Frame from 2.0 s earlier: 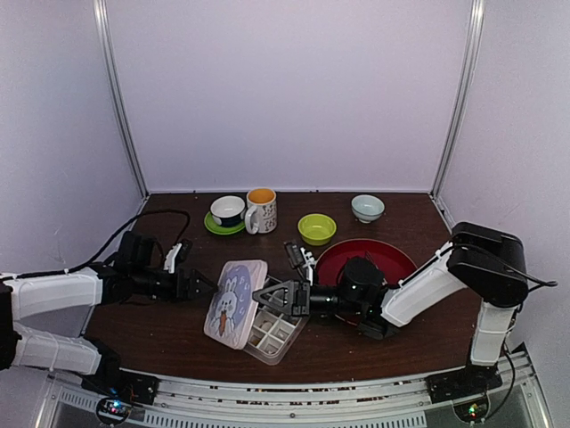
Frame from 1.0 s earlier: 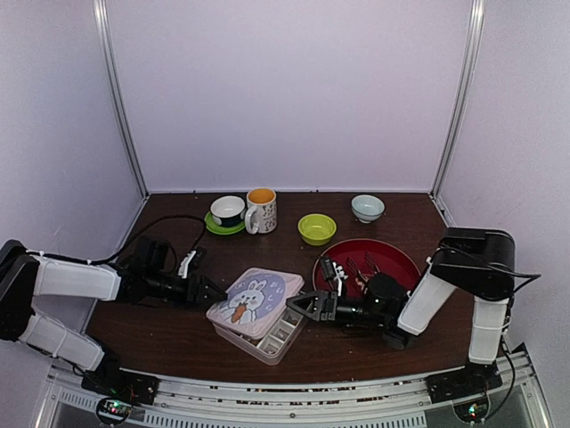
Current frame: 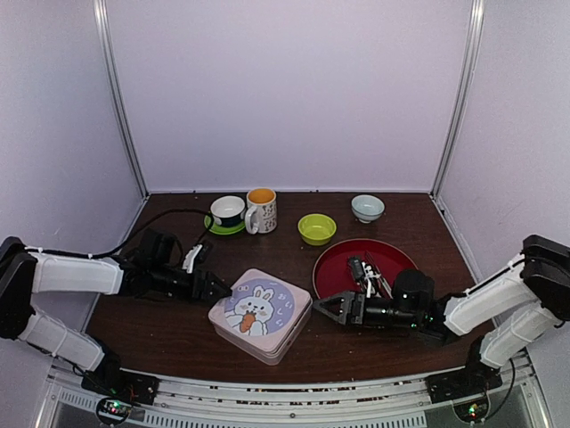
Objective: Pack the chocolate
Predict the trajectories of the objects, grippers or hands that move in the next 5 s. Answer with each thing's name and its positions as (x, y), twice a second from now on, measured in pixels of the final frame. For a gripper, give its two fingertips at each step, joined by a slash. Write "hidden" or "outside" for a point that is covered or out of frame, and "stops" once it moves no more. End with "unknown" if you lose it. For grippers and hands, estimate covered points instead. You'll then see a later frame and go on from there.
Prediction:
robot's left gripper: (219, 293)/(231, 293) (204, 277)/(224, 281) (202, 273)/(219, 275) (213, 285)/(225, 287) (219, 290)/(230, 292) (224, 292)/(232, 293) (231, 295)/(235, 296) (237, 292)/(242, 293) stops
robot's right gripper: (313, 305)/(323, 307) (319, 299)/(349, 299) (310, 307)/(341, 314) (292, 305)/(323, 314) (287, 306)/(317, 316) (286, 308)/(312, 317) (283, 313)/(306, 322) (287, 319)/(304, 326) (297, 319)/(305, 324) (303, 319)/(306, 321) (309, 316)/(309, 316)

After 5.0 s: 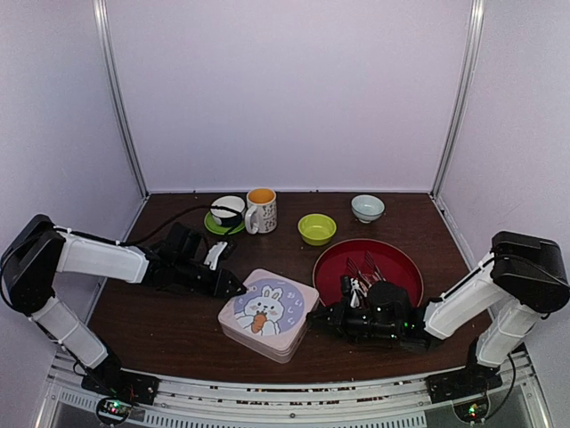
robot's left gripper: (241, 290)/(245, 292) (242, 291)/(247, 292) (243, 291)/(247, 292) (243, 289)/(248, 291) (243, 290)/(249, 292) (231, 288)/(244, 293) (211, 299)/(232, 308) (218, 314)/(233, 319) (224, 319)/(236, 323) stops
robot's right gripper: (309, 316)/(309, 316) (316, 305)/(324, 315) (314, 292)/(322, 303) (316, 298)/(318, 303) (315, 296)/(321, 304) (310, 305)/(325, 316) (301, 341)/(322, 349) (285, 346)/(302, 352) (285, 349)/(295, 354) (286, 351)/(293, 356) (290, 352)/(292, 354)

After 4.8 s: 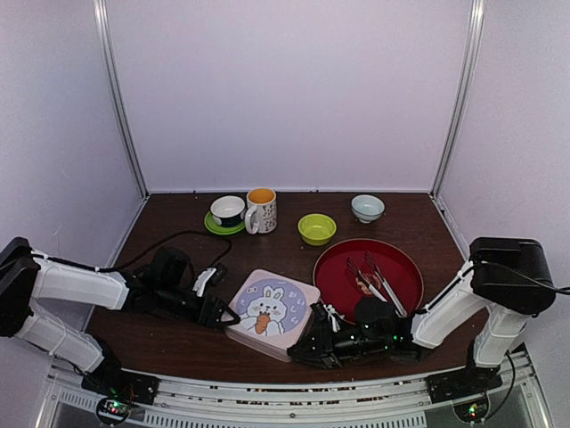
pink tin lid with rabbit picture: (272, 310) (272, 310) (272, 309) (271, 309) (271, 309) (259, 307) (247, 304) (242, 304) (242, 304) (244, 304) (248, 304)
pink tin box with dividers: (272, 318) (272, 318) (273, 317) (272, 317) (272, 317) (260, 315) (248, 312) stops
robot's left gripper: (228, 318)/(239, 322) (229, 318)/(239, 323) (222, 317)/(234, 322) (210, 307)/(231, 314) (205, 298)/(227, 305) (197, 288)/(219, 294) (187, 290)/(210, 294) (192, 298)/(209, 300) (200, 305)/(212, 306) (208, 307)/(216, 308) (211, 306)/(219, 307)
robot's right gripper: (289, 352)/(293, 356) (294, 352)/(300, 357) (295, 347)/(306, 354) (296, 337)/(315, 349) (299, 326)/(323, 340) (299, 300)/(324, 316) (262, 283)/(288, 296) (270, 292)/(296, 302) (268, 323)/(293, 332) (263, 309)/(285, 320) (270, 317)/(286, 326)

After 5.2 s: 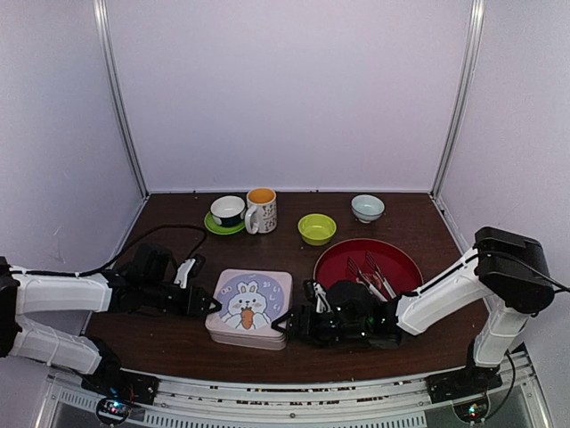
robot's left gripper: (213, 307)/(220, 308) (213, 307)/(221, 308) (214, 304)/(221, 305) (214, 305)/(222, 307) (205, 297)/(220, 299) (207, 283)/(219, 282) (223, 278)/(229, 276) (225, 272)/(231, 271) (228, 272)/(237, 270) (225, 271)/(240, 269) (222, 278)/(237, 277)
robot's right gripper: (272, 326)/(288, 334) (275, 332)/(286, 338) (277, 336)/(283, 339) (287, 315)/(300, 323) (294, 286)/(312, 296) (286, 275)/(300, 284) (287, 277)/(295, 284) (288, 274)/(292, 279) (292, 277)/(294, 280) (292, 280)/(297, 286) (294, 282)/(297, 287)

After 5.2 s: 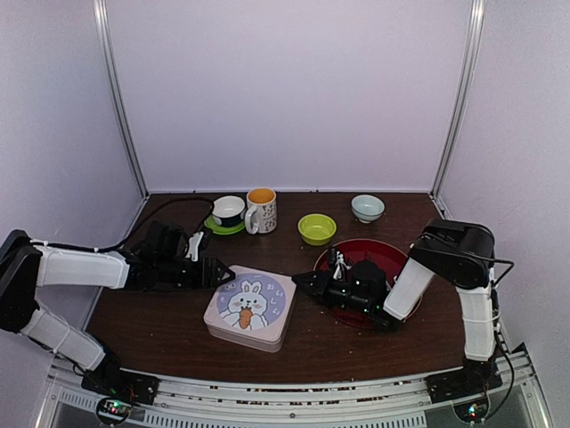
pink tin lid with rabbit picture: (250, 304) (254, 306) (254, 306) (254, 306) (254, 306) (261, 305) stops
pink tin box with dividers: (250, 312) (254, 314) (254, 314) (254, 314) (254, 314) (261, 313) stops
robot's left gripper: (220, 277)/(234, 277) (210, 269)/(225, 270) (215, 262)/(227, 262) (208, 280)/(216, 280) (201, 307)/(208, 307) (212, 317)/(219, 318) (210, 289)/(211, 289) (240, 271)/(240, 271) (237, 287)/(237, 287) (226, 289)/(226, 289) (229, 304)/(229, 304)
robot's right gripper: (295, 283)/(297, 287) (300, 284)/(307, 288) (311, 286)/(318, 288) (319, 299)/(326, 300) (317, 298)/(325, 300) (317, 299)/(325, 300) (317, 296)/(317, 296) (301, 284)/(301, 284) (301, 291)/(302, 291) (294, 313)/(295, 313) (290, 332)/(290, 332)

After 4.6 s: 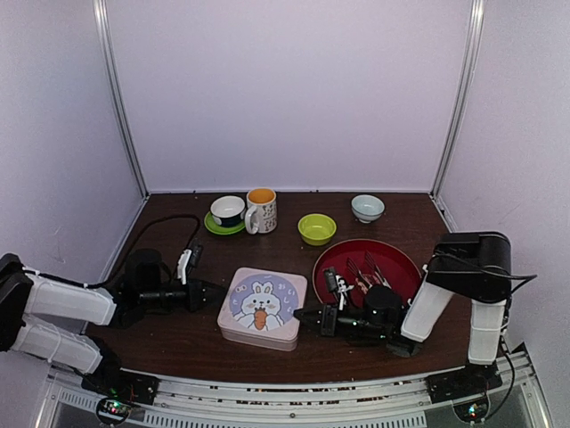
robot's left gripper: (226, 291)/(226, 291) (228, 307)/(228, 307) (232, 327)/(232, 327) (249, 329)/(249, 329) (252, 326)/(252, 326) (248, 326)/(248, 326) (209, 294)/(210, 294) (162, 268)/(186, 270) (126, 233)/(159, 235) (110, 236)/(142, 238) (112, 228)/(142, 230)
robot's right gripper: (296, 313)/(296, 313) (288, 335)/(288, 335) (278, 302)/(278, 302) (274, 254)/(274, 254) (284, 269)/(284, 269) (261, 266)/(262, 266) (279, 243)/(280, 242) (374, 220)/(379, 219) (432, 231)/(468, 236) (426, 236)/(459, 236) (429, 228)/(461, 230)

